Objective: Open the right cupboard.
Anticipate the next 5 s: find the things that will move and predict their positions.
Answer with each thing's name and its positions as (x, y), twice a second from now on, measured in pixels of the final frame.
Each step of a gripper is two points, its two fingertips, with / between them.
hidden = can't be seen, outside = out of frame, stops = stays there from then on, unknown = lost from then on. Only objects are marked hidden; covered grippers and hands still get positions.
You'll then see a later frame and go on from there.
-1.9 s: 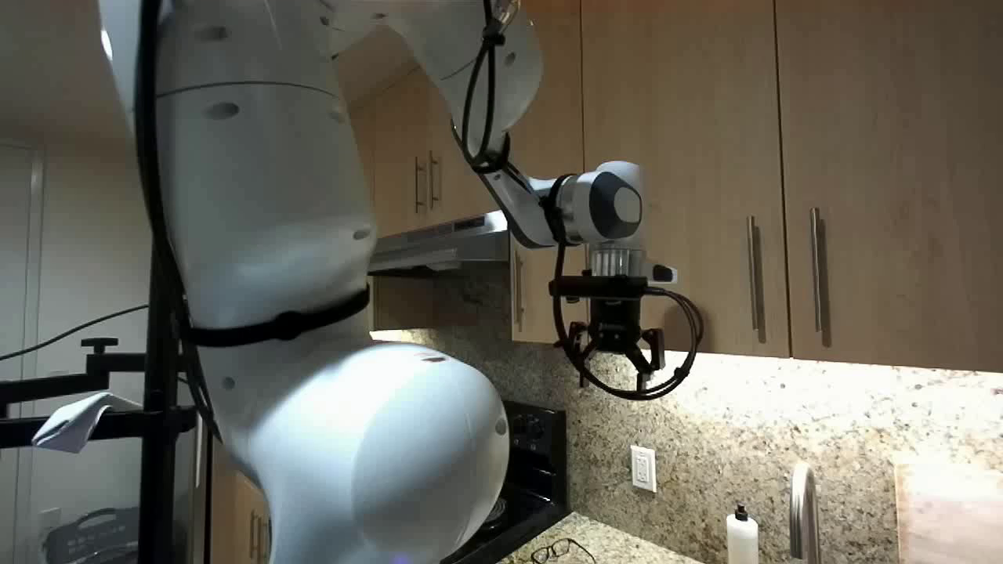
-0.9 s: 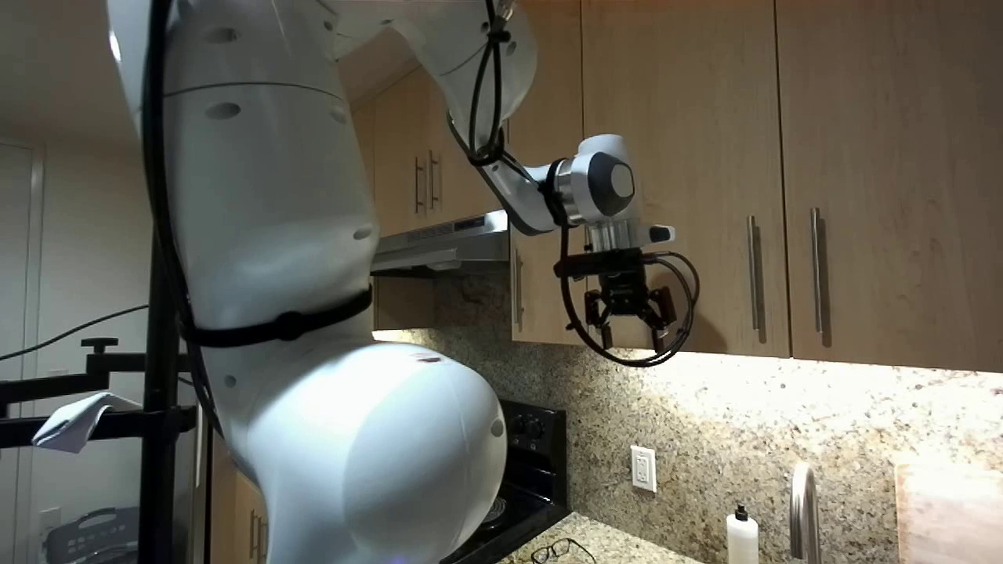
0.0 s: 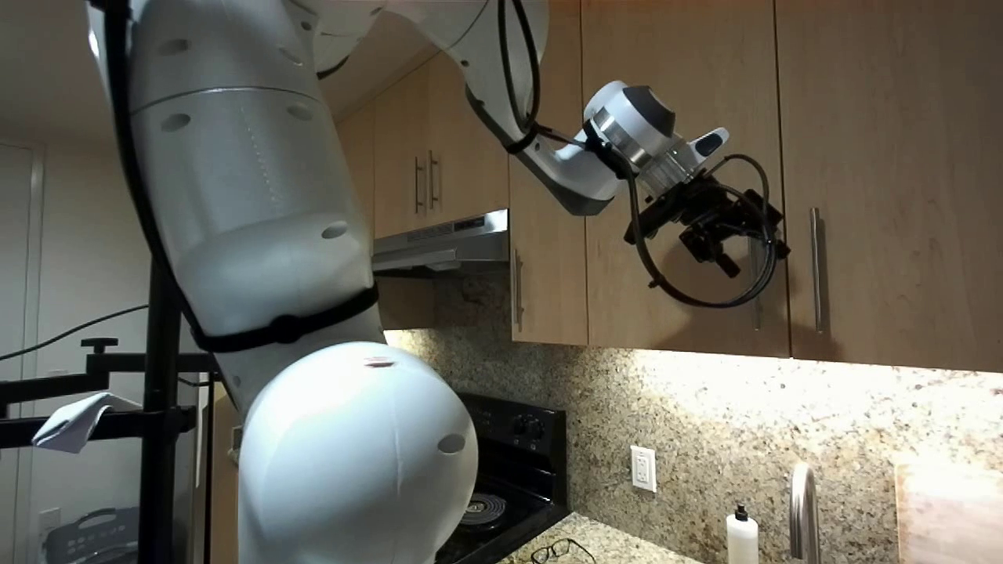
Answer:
gripper: (785, 255)/(740, 272) (798, 252)/(754, 270) (814, 246)/(773, 263) (851, 252)/(809, 266) (866, 241)/(826, 253) (867, 242)/(829, 254) (865, 246)/(829, 255) (863, 247)/(829, 254) (864, 248)/(828, 253) (871, 248)/(830, 252) (884, 248)/(834, 251)

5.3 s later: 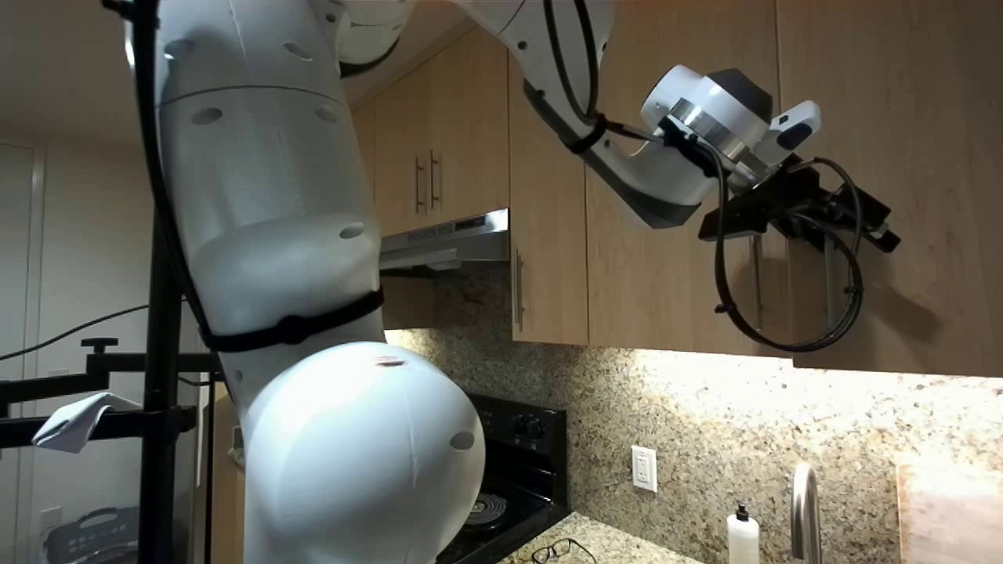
wooden cupboard door with metal handle: (895, 185) (897, 185) (900, 187) (902, 188) (900, 186) (900, 186) (902, 187) (906, 189) (915, 192) (929, 195) (943, 199)
gripper: (892, 246)/(837, 250) (908, 244)/(845, 248) (925, 246)/(854, 246) (932, 246)/(859, 245) (919, 248)/(849, 246) (920, 247)/(851, 246) (924, 246)/(854, 246) (945, 244)/(866, 243) (991, 242)/(894, 237) outside/(925, 232) outside/(985, 221)

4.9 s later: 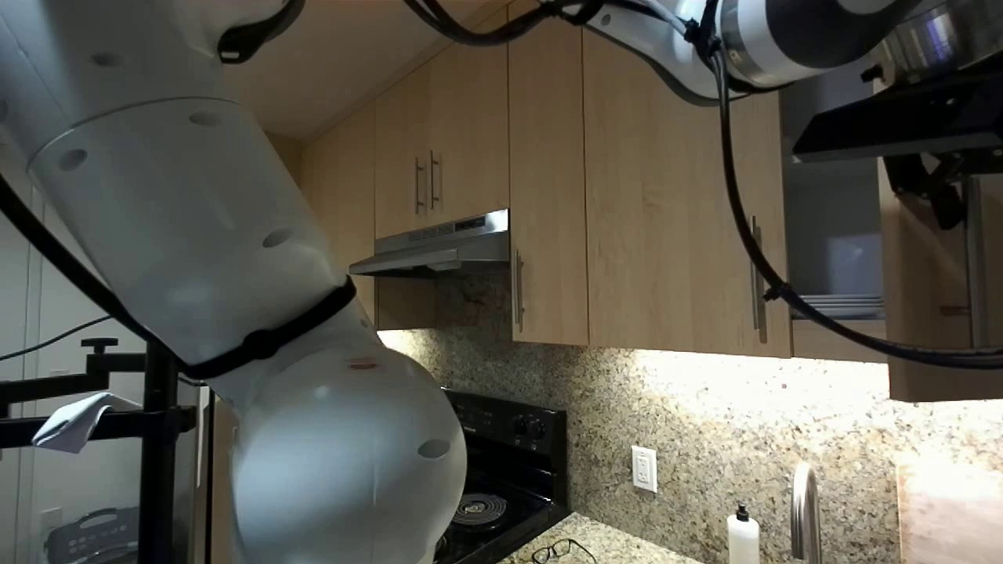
gripper: outside/(961, 225) outside outside outside outside (931, 164)/(834, 202) (825, 165)/(764, 199) (863, 189)/(798, 212) (958, 193)/(880, 215) outside/(939, 207) outside/(974, 199)

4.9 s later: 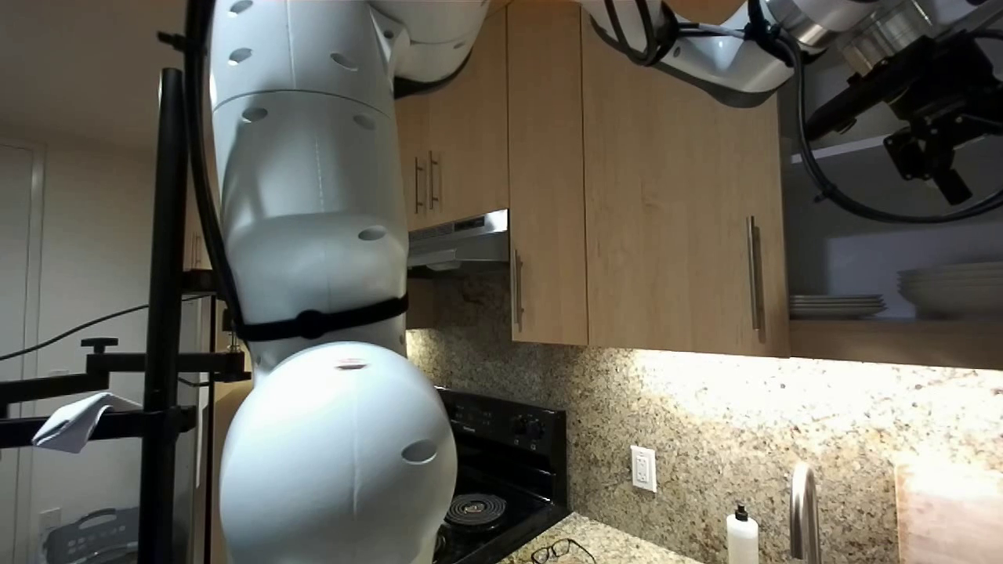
gripper: outside/(969, 200) outside outside outside outside outside outside/(961, 244) (884, 319)/(814, 311) (828, 308)/(765, 310) (828, 257)/(749, 273) (789, 253)/(704, 271)

